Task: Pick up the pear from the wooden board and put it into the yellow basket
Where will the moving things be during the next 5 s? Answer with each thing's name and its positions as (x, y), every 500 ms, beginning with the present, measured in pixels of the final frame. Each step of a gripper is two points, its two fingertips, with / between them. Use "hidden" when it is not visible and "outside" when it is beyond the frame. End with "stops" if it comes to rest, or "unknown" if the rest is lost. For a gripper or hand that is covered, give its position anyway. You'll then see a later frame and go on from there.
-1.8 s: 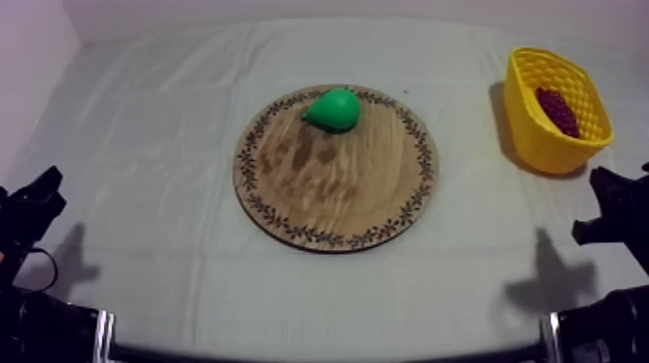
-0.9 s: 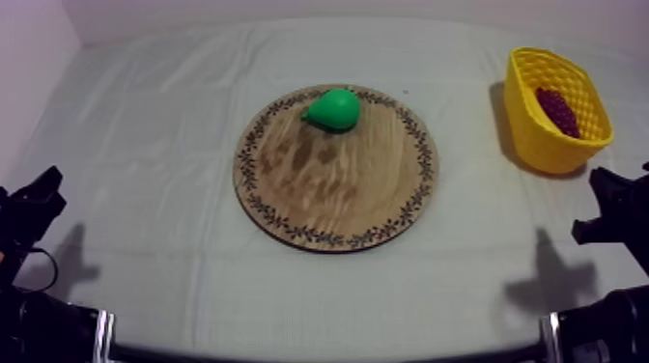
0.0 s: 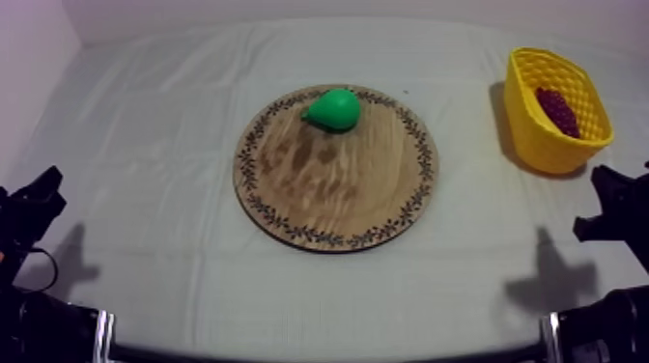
robot's right gripper: (600, 177)/(601, 177) (621, 122)/(622, 122) (604, 26)/(605, 25) outside outside (374, 22)/(374, 21) (353, 55)/(360, 38) (348, 79)/(367, 27) (349, 95)/(364, 41) (343, 125)/(356, 75) (339, 131)/(352, 83)

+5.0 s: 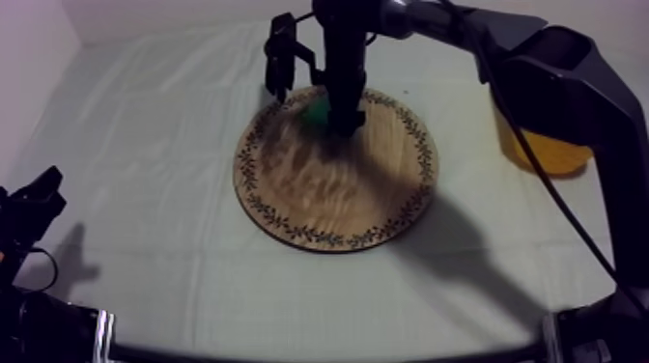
green pear: (334, 110) (333, 107) (362, 51) (412, 5) (522, 10) (560, 56) hidden hidden hidden hidden hidden
robot's right gripper: (339, 131)/(352, 83) (340, 125)/(348, 93) (345, 93)/(356, 59) (409, 24)/outside (514, 12)/outside (558, 57)/(597, 56) (539, 96)/(592, 91) (550, 84)/(605, 82) (564, 85)/(623, 82) (578, 135)/(625, 128) (588, 173)/(600, 169)

